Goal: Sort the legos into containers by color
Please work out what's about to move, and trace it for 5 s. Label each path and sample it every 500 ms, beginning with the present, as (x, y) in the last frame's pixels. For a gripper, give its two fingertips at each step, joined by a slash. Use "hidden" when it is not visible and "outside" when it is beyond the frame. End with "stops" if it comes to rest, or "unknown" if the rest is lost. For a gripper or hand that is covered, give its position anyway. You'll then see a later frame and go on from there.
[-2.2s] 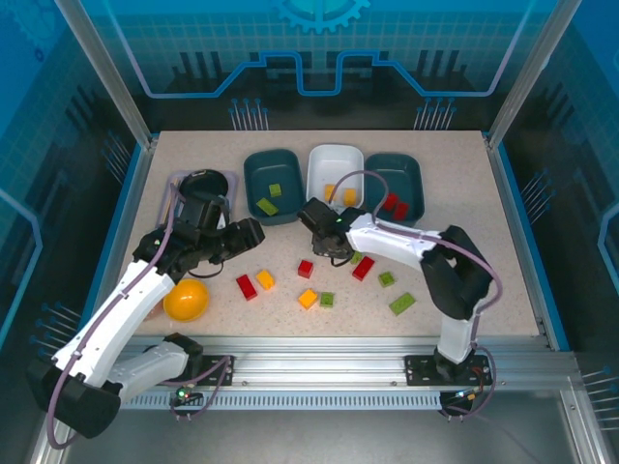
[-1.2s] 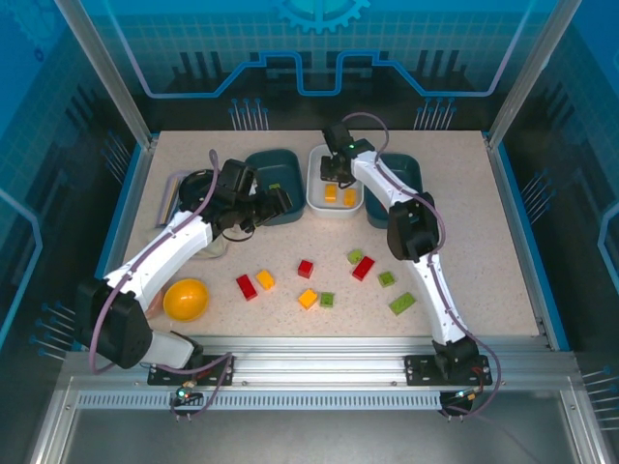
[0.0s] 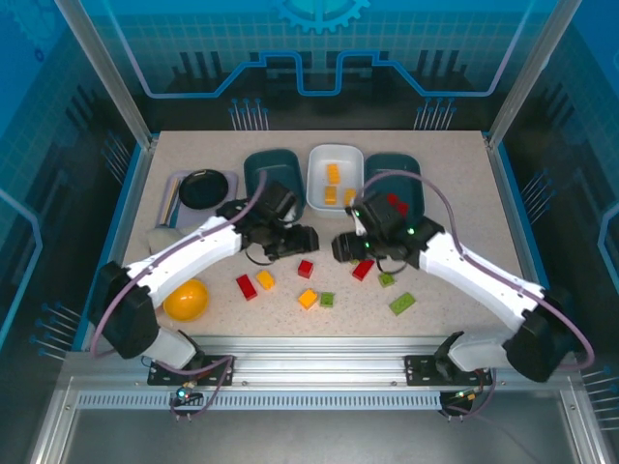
small green lego brick: (327, 300) (327, 300) (327, 300) (327, 300) (326, 299) (306, 219) (294, 202) stops
robot's left gripper: (291, 253)/(313, 248) (321, 286)/(343, 288) (318, 292)/(340, 297) (320, 296)/(337, 300) (321, 297)/(332, 299) (301, 220)/(312, 218) (287, 195)/(296, 191) (278, 199)/(297, 192) (229, 224)/(251, 209) (175, 272)/(196, 251) (168, 278)/(190, 257)
robot's right gripper: (338, 248)/(358, 245) (376, 287)/(399, 285) (380, 292)/(403, 292) (373, 293)/(395, 293) (371, 293)/(393, 292) (346, 260)/(365, 258) (325, 227)/(344, 226) (332, 231)/(352, 228) (273, 276)/(290, 259) (228, 280)/(245, 264) (242, 288)/(255, 276)

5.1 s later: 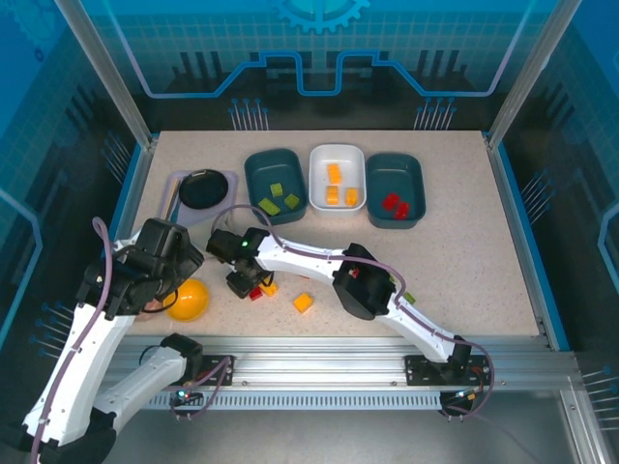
long red lego brick: (251, 288) (253, 278) (338, 177) (367, 181) (384, 183) stops
small green lego brick: (386, 279) hidden (386, 279) (386, 279) (386, 279) (386, 279) (386, 279) (385, 276) (384, 272) (350, 235) (294, 180)
robot's left gripper: (168, 278)/(191, 257) (183, 272)/(204, 253) (256, 243)/(278, 232) (309, 215)/(330, 206) (322, 221)/(343, 215) (348, 242)/(370, 238) (372, 275)/(395, 273) (376, 283)/(398, 277) (381, 283)/(392, 280) (355, 237)/(365, 232) (275, 177)/(282, 170)
robot's right gripper: (243, 290)/(256, 279) (246, 279)/(253, 273) (329, 171)/(339, 171) (381, 169)/(390, 171) (376, 174)/(394, 179) (391, 181)/(410, 186) (415, 244)/(436, 251) (420, 251)/(441, 258) (420, 253)/(441, 259) (396, 245)/(415, 246) (346, 232)/(363, 232)

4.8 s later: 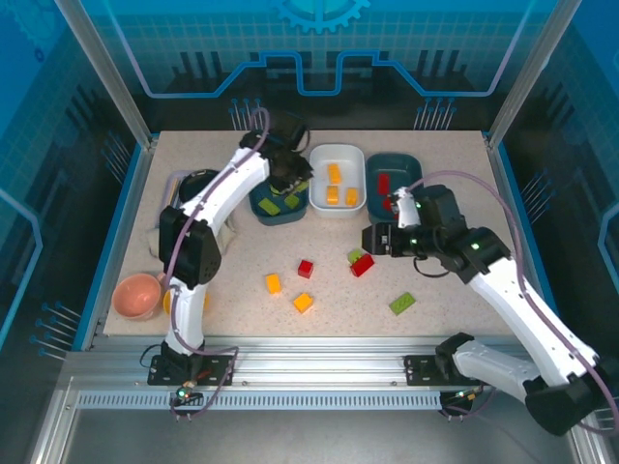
small green lego brick: (301, 185) (283, 173) (286, 184) (286, 184) (286, 184) (286, 184) (286, 184) hidden hidden (286, 184) (286, 184)
small red lego brick: (306, 269) (306, 269) (306, 269) (306, 269) (306, 269) (307, 269) hidden (398, 178) (398, 187) stops
robot's left gripper: (297, 189)/(305, 182) (278, 176)/(285, 170) (278, 183)/(292, 171) (275, 182)/(296, 169) (232, 263)/(255, 251) (223, 272)/(247, 260) (237, 270)/(259, 259) (287, 230)/(307, 220) (301, 220)/(321, 210) (279, 235)/(301, 226) (256, 279)/(280, 270)
robot's right gripper: (363, 238)/(380, 238) (332, 213)/(349, 214) (331, 214)/(348, 215) (352, 238)/(372, 238) (304, 265)/(328, 260) (297, 268)/(319, 271) (308, 264)/(318, 265) (390, 184)/(400, 186) (394, 188)/(406, 190) (378, 176)/(399, 179) (325, 250)/(346, 241)

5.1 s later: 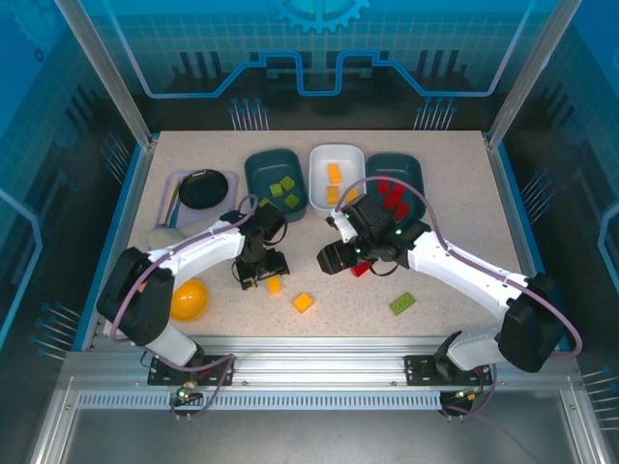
small yellow lego brick: (273, 283) (293, 247) (313, 211) (335, 177) (332, 179) (325, 181) stops
long red lego brick: (362, 265) (362, 265) (362, 265) (362, 265) (362, 265) (362, 265) (362, 265) (362, 265) (361, 268) (357, 275) (354, 276)
robot's left gripper: (257, 285)/(280, 277) (266, 285)/(276, 282) (308, 212)/(317, 208) (329, 177)/(338, 174) (320, 179)/(331, 175) (319, 176)/(338, 169) (309, 204)/(330, 195) (285, 243)/(306, 235) (286, 242)/(306, 234) (285, 246)/(305, 239) (282, 250)/(302, 242)
robot's right gripper: (323, 261)/(343, 252) (325, 261)/(345, 251) (359, 209)/(380, 211) (365, 191)/(384, 198) (368, 191)/(387, 199) (373, 203)/(393, 209) (373, 233)/(392, 245) (366, 251)/(378, 267) (365, 260)/(374, 272) (360, 266)/(369, 284) (359, 271)/(363, 279)

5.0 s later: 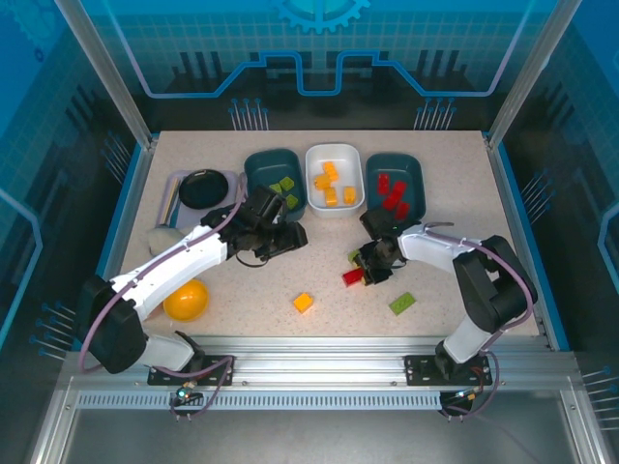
long red lego brick: (354, 276) (400, 211) (383, 194) (377, 202) (379, 204) (379, 204) (379, 204) (379, 204) (379, 204) hidden hidden
small green lego brick: (355, 256) (355, 256) (355, 256) (355, 256) (355, 256) (355, 256) (355, 256) (352, 252) (327, 224) (268, 171) (266, 173)
robot's left gripper: (282, 250)/(302, 242) (292, 231)/(312, 223) (305, 218)/(325, 211) (306, 217)/(326, 210) (308, 223)/(328, 214) (327, 255)/(348, 241) (342, 263)/(361, 248) (351, 265)/(359, 258) (319, 225)/(327, 218) (264, 175)/(272, 169) (259, 178)/(270, 170)
robot's right gripper: (359, 271)/(363, 279) (403, 202)/(410, 208) (380, 185)/(387, 187) (370, 192)/(385, 195) (378, 180)/(396, 184) (370, 239)/(392, 239) (379, 249)/(402, 249) (380, 251)/(402, 251) (363, 253)/(383, 250) (311, 216)/(332, 212) (310, 182)/(331, 182)

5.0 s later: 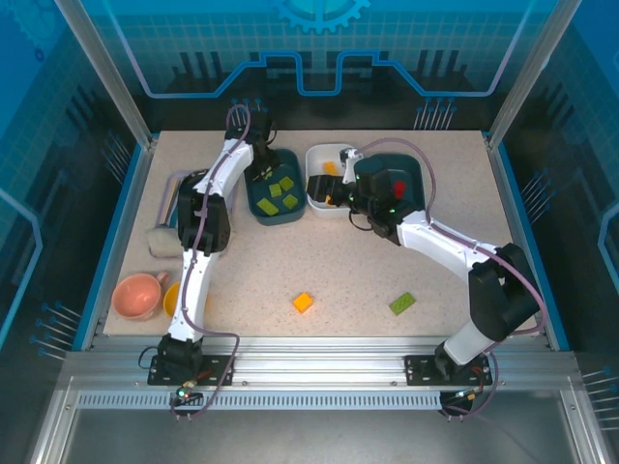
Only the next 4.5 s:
robot's left gripper: (259, 178)/(270, 169) (259, 160)/(276, 146) (239, 221)/(260, 207) (215, 278)/(236, 264) (218, 277)/(238, 263) (244, 255)/(264, 242) (269, 222)/(287, 209) (273, 221)/(291, 209) (274, 221)/(292, 209) (280, 223)/(299, 212)
robot's right gripper: (310, 182)/(331, 182) (319, 192)/(341, 189) (299, 277)/(316, 260) (294, 312)/(311, 294) (300, 304)/(309, 296) (329, 210)/(342, 206) (340, 166)/(352, 167) (336, 157)/(345, 165) (337, 159)/(343, 171) (337, 152)/(345, 169)

